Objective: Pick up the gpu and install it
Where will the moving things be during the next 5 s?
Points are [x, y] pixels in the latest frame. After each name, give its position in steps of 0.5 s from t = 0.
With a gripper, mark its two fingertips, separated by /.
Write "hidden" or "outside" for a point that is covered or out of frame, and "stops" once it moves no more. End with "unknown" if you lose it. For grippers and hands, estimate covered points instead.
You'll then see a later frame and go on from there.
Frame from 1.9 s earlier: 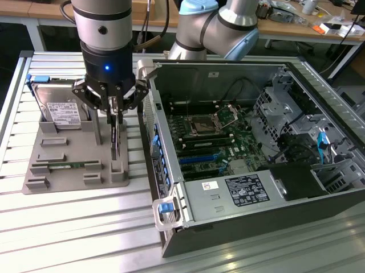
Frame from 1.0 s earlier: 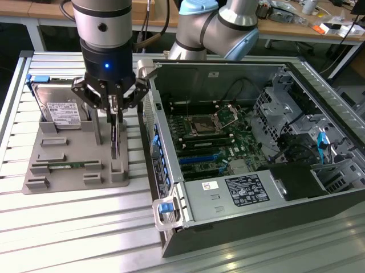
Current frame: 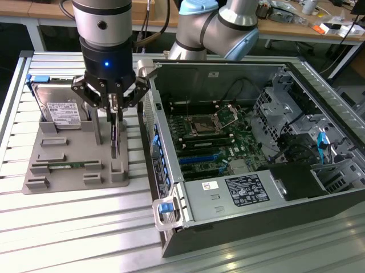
graphics card: [115, 126] [115, 126] [115, 125] [115, 124] [114, 123] [114, 122] [114, 120] [114, 119] stops
gripper: [119, 119]/[111, 119] [119, 119]/[111, 119] [119, 118]/[111, 118] [119, 117]/[111, 118] [119, 116]/[111, 117] [119, 115]/[111, 115] [119, 113]/[111, 113] [119, 112]/[111, 112] stops

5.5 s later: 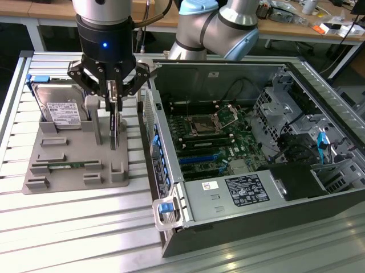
graphics card: [114, 116] [114, 115] [114, 114] [114, 113] [114, 112] [114, 111] [113, 110] [113, 108] [113, 107] [113, 106] [113, 104]
gripper: [119, 109]/[110, 109] [119, 108]/[110, 108] [119, 108]/[110, 108] [119, 107]/[110, 107] [119, 106]/[110, 106] [119, 105]/[110, 105] [119, 104]/[110, 104] [118, 103]/[110, 103] [118, 101]/[110, 101] [118, 99]/[110, 99] [118, 98]/[109, 98]

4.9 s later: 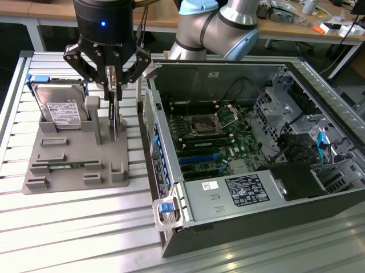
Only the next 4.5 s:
graphics card: [113, 104] [113, 103] [113, 102] [113, 100] [113, 98] [113, 97] [112, 97] stops
gripper: [118, 98]/[109, 98] [118, 96]/[109, 96] [118, 96]/[109, 96] [118, 94]/[109, 94] [118, 93]/[109, 93] [118, 92]/[109, 92] [118, 91]/[109, 91] stops

